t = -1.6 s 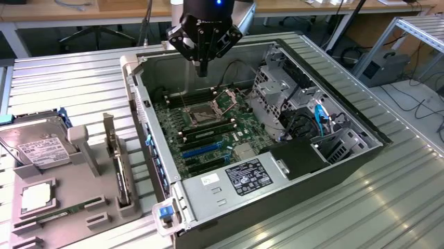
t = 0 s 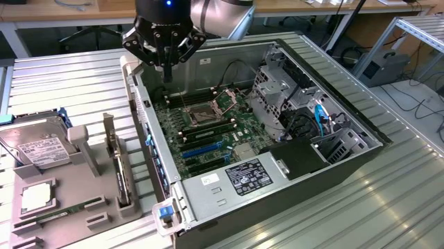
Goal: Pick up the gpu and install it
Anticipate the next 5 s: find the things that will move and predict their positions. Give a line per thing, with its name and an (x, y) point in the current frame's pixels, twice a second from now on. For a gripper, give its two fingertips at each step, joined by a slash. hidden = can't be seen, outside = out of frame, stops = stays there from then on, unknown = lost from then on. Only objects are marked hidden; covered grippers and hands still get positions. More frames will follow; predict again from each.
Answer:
gripper: (166, 78)/(166, 78) (151, 80)/(151, 80) (141, 81)/(141, 81) (129, 83)/(129, 83) (123, 84)/(122, 84) (123, 87)/(122, 87) (123, 90)/(122, 90) (124, 96)/(123, 96) (125, 101)/(125, 101) (127, 108)/(126, 108) (124, 112)/(123, 112)

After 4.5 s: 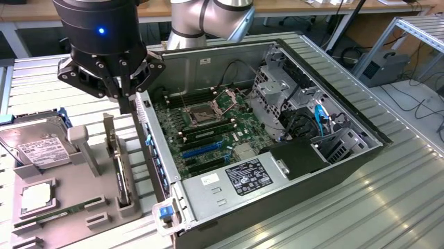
gripper: (127, 108)/(126, 108) (124, 112)/(123, 112) (116, 115)/(116, 115) (111, 118)/(111, 118) (109, 123)/(109, 123) (108, 127)/(107, 127) (108, 127)/(107, 127) (108, 127)/(107, 127) (113, 126)/(102, 128) (119, 125)/(95, 129) (121, 130)/(98, 135)

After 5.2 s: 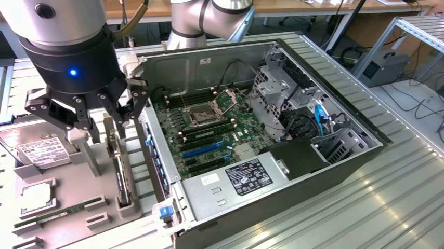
gripper: (122, 133)/(99, 137) (123, 137)/(101, 142) (124, 141)/(103, 146) (126, 146)/(104, 150) (126, 147)/(105, 152) (127, 151)/(107, 155) (128, 153)/(108, 158) (128, 154)/(108, 159) (129, 157)/(110, 162) (130, 161)/(111, 165) (130, 162)/(111, 166)

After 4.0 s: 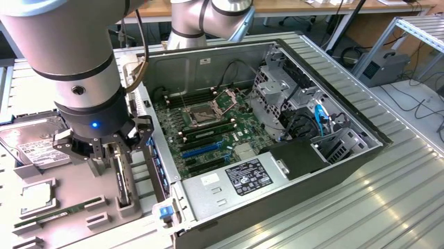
gripper: (129, 157)/(110, 162) (130, 161)/(111, 165) (130, 162)/(111, 166) (130, 162)/(112, 167) (130, 163)/(111, 167) (130, 166)/(111, 170) stops

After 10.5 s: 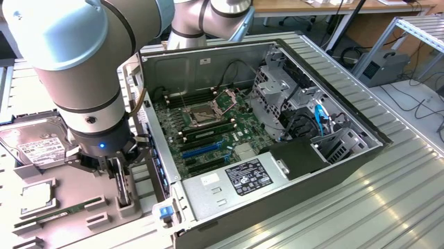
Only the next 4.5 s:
graphics card: (119, 166) (118, 166) (118, 166) (118, 167) (118, 167) (118, 166) (117, 164) (116, 159) (113, 153) (110, 145)
gripper: (127, 170)/(114, 173) (127, 171)/(114, 174) (127, 171)/(114, 173) (125, 171)/(116, 173) (125, 171)/(116, 173) (125, 171)/(116, 173) (125, 171)/(116, 173) (123, 165)/(113, 168) (120, 157)/(110, 160) (117, 148)/(106, 151)

